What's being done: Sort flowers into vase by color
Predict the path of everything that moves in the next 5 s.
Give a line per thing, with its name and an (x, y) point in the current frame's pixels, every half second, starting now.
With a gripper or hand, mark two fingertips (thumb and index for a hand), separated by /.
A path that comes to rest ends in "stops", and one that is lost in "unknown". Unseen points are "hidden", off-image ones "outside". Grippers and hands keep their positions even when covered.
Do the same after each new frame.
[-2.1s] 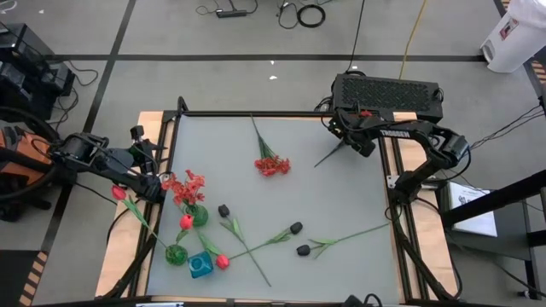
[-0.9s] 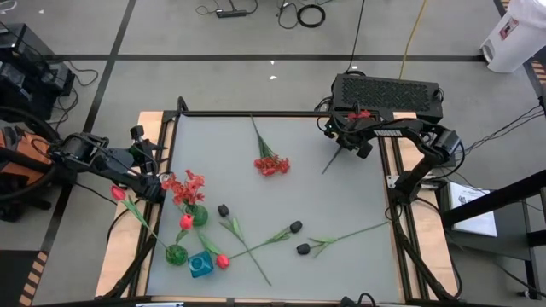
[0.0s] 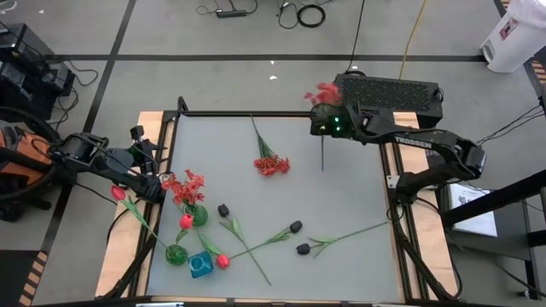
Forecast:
red flower bunch: (324, 109) (291, 98) (269, 118) (259, 127) (258, 130) (257, 133) (258, 132) (257, 134) (257, 148) (259, 160) (263, 163)
robot's left gripper: (168, 149)/(169, 158) (168, 149)/(169, 158) (168, 149)/(169, 158) (168, 149)/(169, 158) (168, 149)/(169, 159) (174, 146)/(176, 156) (175, 132)/(178, 142) (185, 144)/(187, 157) (227, 149)/(229, 161) (247, 163)/(246, 175) (260, 168)/(259, 180)
robot's right gripper: (321, 126)/(322, 126) (290, 120)/(291, 120) (268, 138)/(268, 137) (265, 152)/(266, 151) (267, 155)/(267, 154) (266, 154)/(266, 154) (265, 149)/(265, 149) (264, 147)/(264, 147) (261, 161)/(261, 160) (261, 171)/(261, 170) (262, 173)/(262, 172)

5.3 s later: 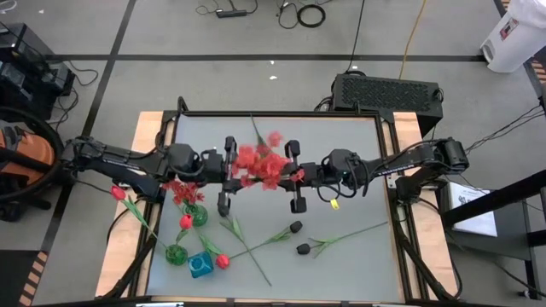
red flower bunch: (265, 165) (267, 168) (279, 171) (277, 171) (279, 170) (271, 168) (231, 143) (178, 128) (131, 129) (160, 139) (165, 124)
robot's left gripper: (261, 167)/(260, 179) (263, 168)/(262, 180) (268, 173)/(267, 185) (268, 174)/(266, 187) (268, 178)/(267, 182) (260, 179)/(260, 179) (222, 156)/(222, 157) (172, 132)/(172, 132) (140, 143)/(140, 144) (156, 148)/(156, 148) (163, 131)/(163, 132)
robot's right gripper: (263, 179)/(263, 179) (263, 181)/(263, 181) (263, 182)/(263, 181) (263, 182)/(262, 182) (262, 182)/(262, 181) (262, 187)/(261, 178) (262, 192)/(261, 181) stops

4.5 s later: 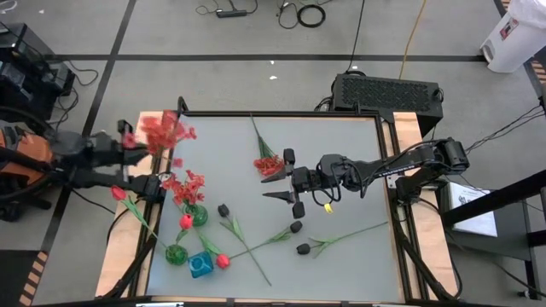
red flower bunch: (160, 139) (165, 124) (168, 118) (174, 124) (188, 126) (191, 127) (186, 125) (183, 126) (183, 129) (183, 127) (188, 131)
robot's left gripper: (156, 148)/(156, 148) (163, 131)/(163, 132) (165, 131)/(165, 132) (178, 147)/(178, 147) (186, 144)/(186, 144) (191, 146)/(191, 147) (183, 144)/(183, 144) (177, 146)/(177, 146) (178, 149)/(178, 149) (180, 148)/(180, 148) (183, 147)/(183, 147)
robot's right gripper: (262, 193)/(261, 182) (262, 194)/(261, 183) (263, 195)/(261, 184) (262, 193)/(261, 182) (263, 194)/(261, 183) (263, 195)/(262, 185) (263, 195)/(262, 185) (263, 196)/(262, 185) (269, 201)/(268, 191) (268, 193)/(268, 183) (268, 193)/(268, 183)

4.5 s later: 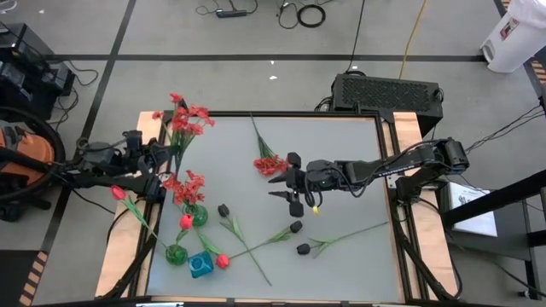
red flower bunch: (183, 127) (188, 131) (193, 135) (198, 139) (197, 143) (198, 146) (197, 154) (196, 164) (195, 174) (188, 196) (189, 200)
robot's left gripper: (180, 148)/(180, 148) (183, 147)/(183, 147) (189, 153)/(189, 153) (194, 158)/(194, 158) (193, 162)/(192, 163) (191, 161)/(191, 161) (194, 168)/(194, 169) (192, 181)/(192, 182) (190, 187)/(188, 190) (188, 199)/(185, 202) (188, 201)/(186, 205)

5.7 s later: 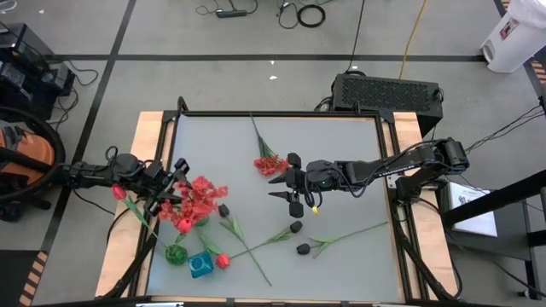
robot's left gripper: (195, 190)/(188, 202) (184, 183)/(177, 196) (176, 146)/(177, 160) (168, 126)/(175, 137) (170, 109)/(179, 121) (170, 101)/(178, 115) (200, 106)/(207, 119) (222, 105)/(226, 117) (239, 116)/(239, 127) (242, 119)/(239, 129) (256, 128)/(250, 136)

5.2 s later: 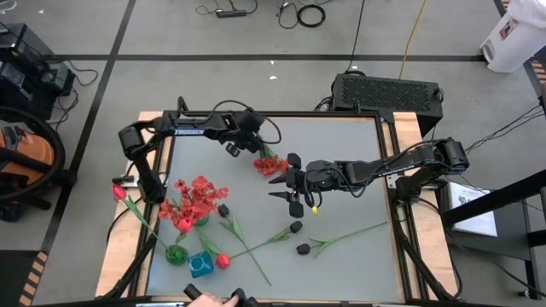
red flower bunch: (268, 155) (268, 155) (268, 155) (269, 155) (269, 154) (269, 154) (270, 154) (271, 154) (277, 154) (282, 153) (281, 151)
human hand: (226, 305)/(237, 297) (232, 305)/(243, 297) (237, 305)/(248, 296) (240, 305)/(250, 297) (241, 305)/(251, 297) (241, 305)/(252, 295) (243, 305)/(254, 295) (245, 305)/(256, 296) (245, 305)/(256, 299) (241, 305)/(251, 303) (230, 305)/(239, 305)
robot's left gripper: (256, 131)/(250, 139) (261, 131)/(255, 138) (261, 137)/(255, 144) (266, 136)/(262, 140) (266, 135)/(263, 139) (268, 135)/(264, 141) (268, 136)/(263, 141) (271, 135)/(267, 141) (270, 141)/(268, 143) (270, 143)/(270, 143) (263, 139)/(263, 139)

